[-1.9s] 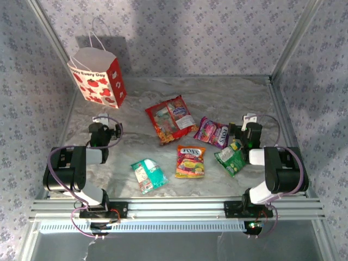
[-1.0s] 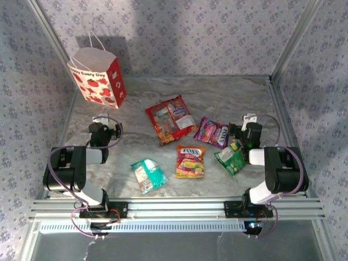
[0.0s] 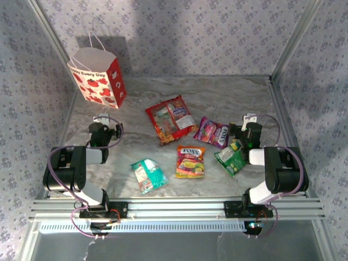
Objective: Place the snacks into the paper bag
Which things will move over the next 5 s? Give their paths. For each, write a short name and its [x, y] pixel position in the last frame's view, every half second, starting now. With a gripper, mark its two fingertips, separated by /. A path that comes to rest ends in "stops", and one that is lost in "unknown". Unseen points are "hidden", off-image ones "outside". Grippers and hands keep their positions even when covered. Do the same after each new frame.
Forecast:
robot's left gripper: [100, 125]/[118, 124] [92, 119]/[112, 117] [87, 111]/[104, 106] [83, 89]/[98, 81] [85, 71]/[100, 62] [84, 75]/[98, 65] [88, 79]/[100, 69] [88, 81]/[99, 71] [87, 82]/[95, 74] [91, 82]/[97, 77] [94, 79]/[97, 77]
robot's right gripper: [234, 123]/[252, 125] [229, 120]/[247, 119] [212, 109]/[230, 104] [199, 104]/[217, 97] [196, 104]/[215, 96] [195, 107]/[212, 99] [189, 106]/[206, 98] [187, 107]/[204, 98] [186, 106]/[203, 96] stops

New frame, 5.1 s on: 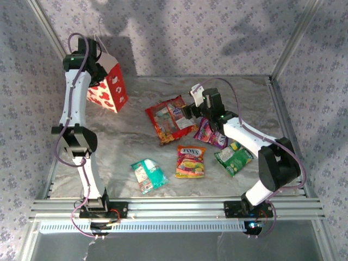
red and white paper bag: [102, 82] [102, 82] [102, 82] [102, 82] [102, 82] [105, 85] [112, 93] [119, 101] [124, 107] [128, 111] [130, 115]
robot's left gripper: [94, 81]/[97, 79] [92, 81]/[100, 77] [85, 76]/[93, 70] [88, 80]/[96, 74] [88, 80]/[95, 74] [90, 81]/[94, 77] [94, 80]/[94, 80] [107, 93]/[107, 93] [113, 105]/[113, 105] [114, 112]/[114, 112] [107, 117]/[113, 117]
robot's right gripper: [184, 107]/[201, 97] [183, 107]/[200, 97] [182, 108]/[198, 98] [181, 108]/[197, 98] [180, 109]/[196, 98] [181, 109]/[197, 98] [181, 107]/[197, 96] [185, 107]/[203, 97] [190, 110]/[208, 102] [193, 112]/[211, 106] [193, 114]/[212, 107]

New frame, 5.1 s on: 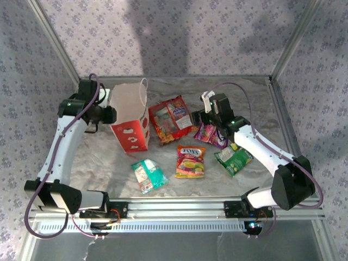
robot's left gripper: [107, 117]/[113, 117] [107, 109]/[115, 109] [107, 112]/[115, 111] [109, 114]/[110, 114] [110, 115]/[117, 113] [110, 116]/[122, 114] [110, 115]/[124, 115] [112, 114]/[127, 115] [103, 107]/[119, 107] [107, 107]/[117, 107] [110, 108]/[114, 108]
robot's right gripper: [193, 114]/[212, 108] [193, 114]/[212, 108] [193, 115]/[211, 109] [193, 115]/[211, 108] [193, 115]/[211, 108] [193, 115]/[211, 108] [192, 115]/[211, 109] [192, 116]/[210, 109] [192, 116]/[210, 110] [192, 116]/[210, 110] [191, 126]/[209, 123]

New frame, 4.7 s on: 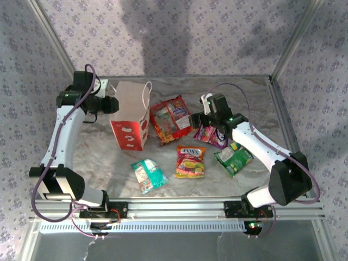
orange Fox's candy packet: [190, 162] [190, 162] [190, 162] [190, 162] [190, 162] [189, 158] [189, 144] [187, 128] [181, 107] [170, 88] [150, 79]
robot's left gripper: [109, 107]/[116, 107] [111, 111]/[114, 111] [111, 112]/[114, 111] [110, 112]/[113, 112] [109, 112]/[112, 112] [110, 114]/[113, 114] [113, 116]/[116, 115] [110, 116]/[118, 113] [108, 114]/[116, 111] stops
robot's right gripper: [193, 119]/[211, 113] [190, 133]/[207, 132] [192, 155]/[209, 156] [188, 161]/[205, 163] [188, 163]/[202, 166] [192, 159]/[193, 159] [194, 150]/[195, 150] [190, 132]/[191, 132] [185, 112]/[186, 112] [179, 90]/[180, 90] [159, 84]/[161, 83]

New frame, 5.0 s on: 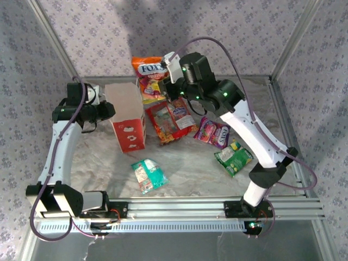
orange Fox's candy packet: [150, 79] [130, 84] [122, 83] [124, 84] [125, 85] [127, 87] [134, 93] [132, 100] [131, 108] [134, 119] [136, 127]
robot's left gripper: [110, 112]/[113, 111] [116, 112]/[119, 111] stops
robot's right gripper: [160, 84]/[161, 83] [141, 88]/[142, 87] [132, 87]/[133, 86] [132, 85]/[133, 85] [131, 88]/[132, 88] [132, 92]/[133, 91] [137, 97]/[139, 97] [135, 103]/[137, 103] [135, 110]/[136, 110] [134, 115]/[141, 112] [134, 109]/[143, 105]

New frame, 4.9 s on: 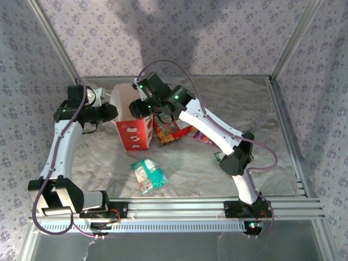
red and white paper bag: [132, 116] [132, 116] [132, 116] [131, 116] [131, 115] [139, 113] [137, 113] [130, 115] [131, 115] [122, 114] [126, 113]
orange Fox's candy packet: [136, 127] [136, 127] [136, 127] [135, 127] [133, 127] hidden hidden [133, 128] [133, 128] [126, 126] [128, 126]
robot's left gripper: [115, 114]/[117, 113] [115, 114]/[117, 113] [115, 114]/[117, 113] [113, 113]/[117, 112] [115, 109]/[119, 107] [124, 107]/[125, 106] [125, 112]/[127, 111] [113, 114]/[120, 111] [111, 111]/[121, 109] [106, 106]/[116, 104] [111, 106]/[111, 106]
robot's right gripper: [133, 110]/[143, 107] [142, 112]/[152, 106] [160, 141]/[170, 134] [160, 155]/[169, 149] [160, 161]/[169, 156] stops

